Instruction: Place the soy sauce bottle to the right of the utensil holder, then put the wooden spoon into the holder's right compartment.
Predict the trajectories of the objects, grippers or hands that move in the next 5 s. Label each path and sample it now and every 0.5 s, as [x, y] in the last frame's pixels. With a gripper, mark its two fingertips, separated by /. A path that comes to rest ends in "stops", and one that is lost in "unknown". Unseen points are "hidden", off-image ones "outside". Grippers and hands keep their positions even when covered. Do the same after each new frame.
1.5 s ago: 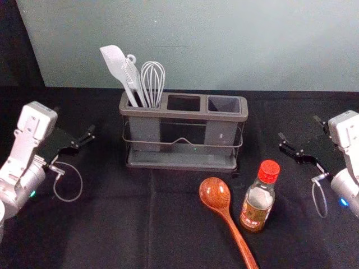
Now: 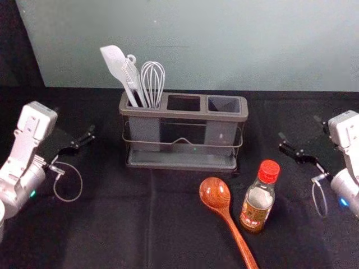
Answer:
robot's right gripper: [281, 137]/[313, 120] [281, 137]/[313, 120] [284, 140]/[317, 122] [293, 155]/[327, 135] [299, 149]/[332, 130] [279, 151]/[308, 129] [263, 167]/[290, 144] [251, 173]/[278, 150] [246, 175]/[274, 150] [243, 176]/[271, 150] [244, 178]/[272, 152]

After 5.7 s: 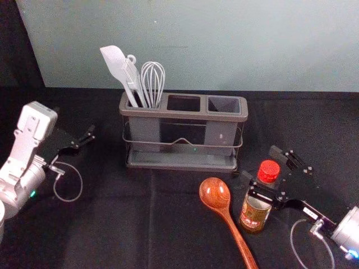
soy sauce bottle with red cap: [259, 198] [263, 194] [267, 189] [274, 179] [281, 164] [277, 152] [272, 140] [266, 133] [261, 132] [258, 132] [258, 132]
robot's right gripper: [243, 177]/[270, 152] [247, 172]/[265, 156] [253, 166]/[264, 156] [266, 153]/[277, 143] [274, 134]/[286, 126] [273, 120]/[285, 113] [266, 111]/[277, 104] [260, 105]/[271, 99] [256, 103]/[268, 97] [254, 92]/[286, 76] [251, 105]/[283, 84]

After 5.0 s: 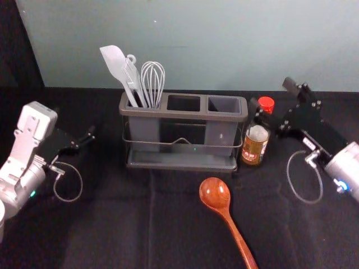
robot's right gripper: [251, 105]/[283, 84] [223, 155]/[253, 130] [211, 185]/[239, 159] [211, 186]/[238, 159] [212, 188]/[241, 163] [218, 198]/[252, 179] [210, 203]/[242, 186] [202, 204]/[233, 187] [199, 205]/[229, 187] [198, 204]/[228, 187] [197, 203]/[223, 188]

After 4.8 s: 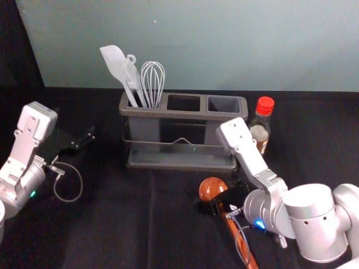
wooden spoon: [228, 219] [232, 217] [241, 197] [254, 166] [252, 156] [251, 145] [250, 128] [248, 87] [240, 52] [230, 40] [223, 46]
robot's right gripper: [197, 204]/[227, 186] [199, 203]/[224, 189] [208, 184]/[234, 168] [222, 144]/[251, 127] [235, 116]/[269, 97] [235, 115]/[269, 96] [225, 104]/[260, 86] [231, 58]/[266, 38] [214, 33]/[246, 11] [204, 16]/outside [198, 26]/[227, 5]

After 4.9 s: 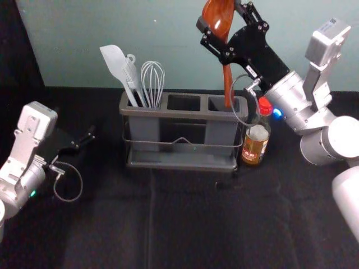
wooden spoon: [223, 43] [220, 59] [222, 78] [218, 96] [216, 103] stops
robot's right gripper: [199, 23]/[228, 1] [197, 41]/[225, 20] [201, 60]/[228, 41] [203, 69]/[234, 48] [215, 49]/[251, 28] [277, 33]/[322, 19] [315, 60]/outside [294, 114]/[332, 103] [289, 127]/[326, 114] stops

